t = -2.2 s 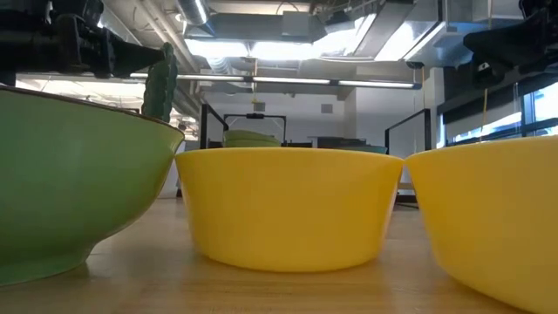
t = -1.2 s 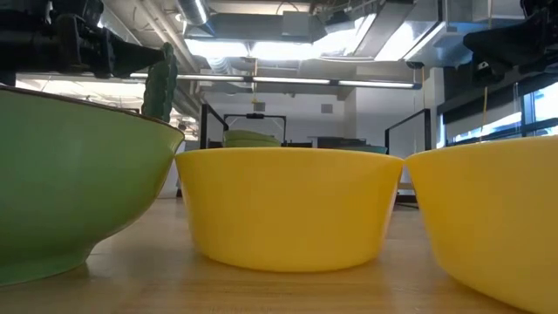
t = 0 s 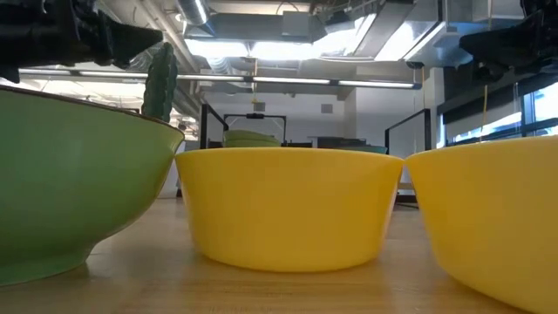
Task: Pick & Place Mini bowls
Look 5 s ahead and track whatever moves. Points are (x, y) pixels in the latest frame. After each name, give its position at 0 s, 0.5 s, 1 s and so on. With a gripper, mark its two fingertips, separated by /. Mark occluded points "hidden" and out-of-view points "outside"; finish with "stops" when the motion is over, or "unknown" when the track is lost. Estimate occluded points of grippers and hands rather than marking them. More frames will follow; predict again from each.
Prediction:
robot's left gripper: (163, 36)/(163, 36) (163, 36)/(163, 36) (164, 47)/(164, 46) (164, 47)/(164, 46) (164, 45)/(164, 45) (164, 46)/(164, 46) (165, 49)/(165, 49) stops
robot's right gripper: (464, 43)/(463, 43) (464, 35)/(463, 36) (464, 38)/(463, 39) (464, 43)/(463, 44) (464, 46)/(463, 46) (464, 49)/(464, 49) outside (431, 13)/(430, 14) (346, 52)/(336, 62) (277, 105)/(272, 108) (280, 160)/(277, 162)

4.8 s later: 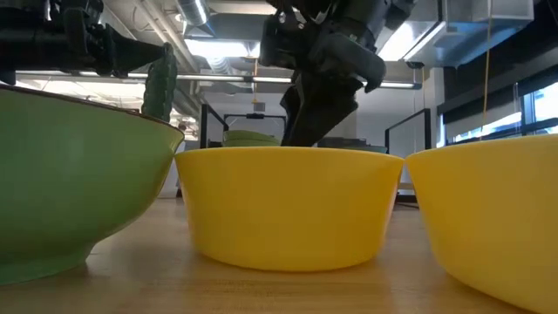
yellow plastic bowl: hidden hidden hidden hidden hidden (299, 58) (307, 89) (312, 118) (309, 139) (312, 143) (315, 145)
robot's right gripper: (284, 156)/(277, 157) (278, 164)/(280, 166) (284, 198)/(286, 198) (282, 205)/(283, 204) (284, 178)/(284, 178) (296, 69)/(296, 70) (312, 98)/(312, 98) (312, 122)/(312, 122) (305, 139)/(306, 139) (310, 144)/(310, 144) (312, 146)/(312, 146)

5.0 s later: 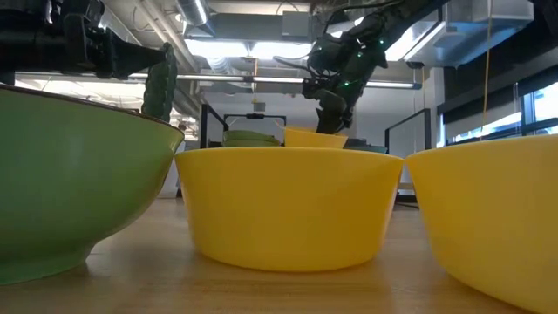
yellow plastic bowl: (315, 145) (315, 158) (312, 163) hidden hidden hidden hidden hidden hidden hidden hidden
robot's right gripper: (312, 146)/(312, 146) (311, 145)/(312, 146) (301, 129)/(303, 130) (319, 117)/(318, 117) (322, 153)/(322, 153) (314, 157)/(314, 157) (311, 156)/(311, 156) (307, 154)/(307, 154) (310, 12)/(310, 12) outside (440, 9)/(439, 10)

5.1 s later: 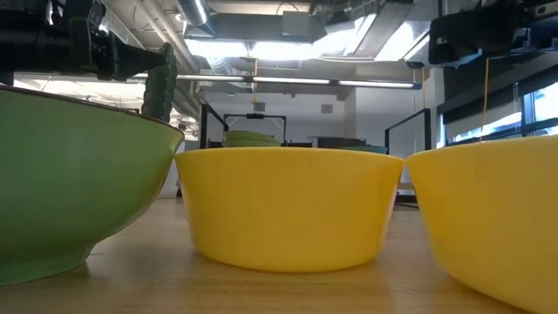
yellow plastic bowl: (289, 208) (289, 208) (289, 208) (289, 208) (289, 208) (289, 208) (293, 207) (307, 178) (326, 107) (323, 0) (390, 0)
robot's right gripper: (439, 13)/(439, 13) (439, 13)/(439, 13) (437, 15)/(435, 16) (384, 10)/(383, 11) (305, 75)/(300, 79) (304, 135)/(280, 144) (303, 203)/(280, 198) (290, 200)/(284, 199) (290, 109)/(290, 109) outside outside

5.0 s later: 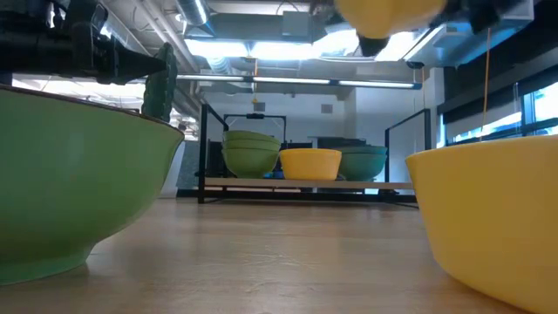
yellow plastic bowl: (390, 0) (402, 9) (414, 18) (414, 33) (410, 38) (410, 39) (392, 52) (340, 58) (310, 96) (310, 132) (311, 139)
robot's right gripper: outside (378, 31)/(377, 32) (378, 33)/(377, 34) (375, 43)/(374, 44) (375, 47)/(374, 48) (375, 47)/(374, 48) (370, 58)/(369, 58) (336, 53)/(336, 53) (308, 99)/(308, 100) (312, 137)/(312, 137) (312, 138)/(313, 138)

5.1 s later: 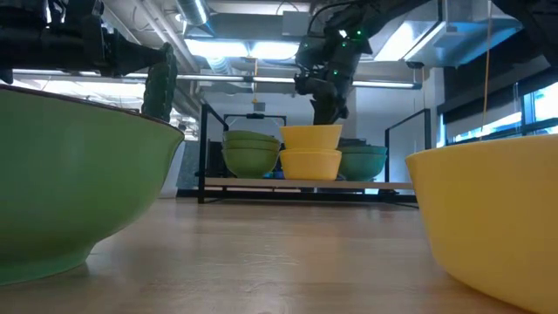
yellow plastic bowl: (311, 140) (309, 138) (307, 138) (308, 145) (309, 152) (309, 159) stops
robot's right gripper: (312, 138)/(313, 138) (312, 138)/(312, 138) (311, 138)/(311, 138) (312, 143)/(312, 143) (312, 150)/(312, 150) (309, 148)/(311, 149) (294, 109)/(296, 111) outside outside outside outside

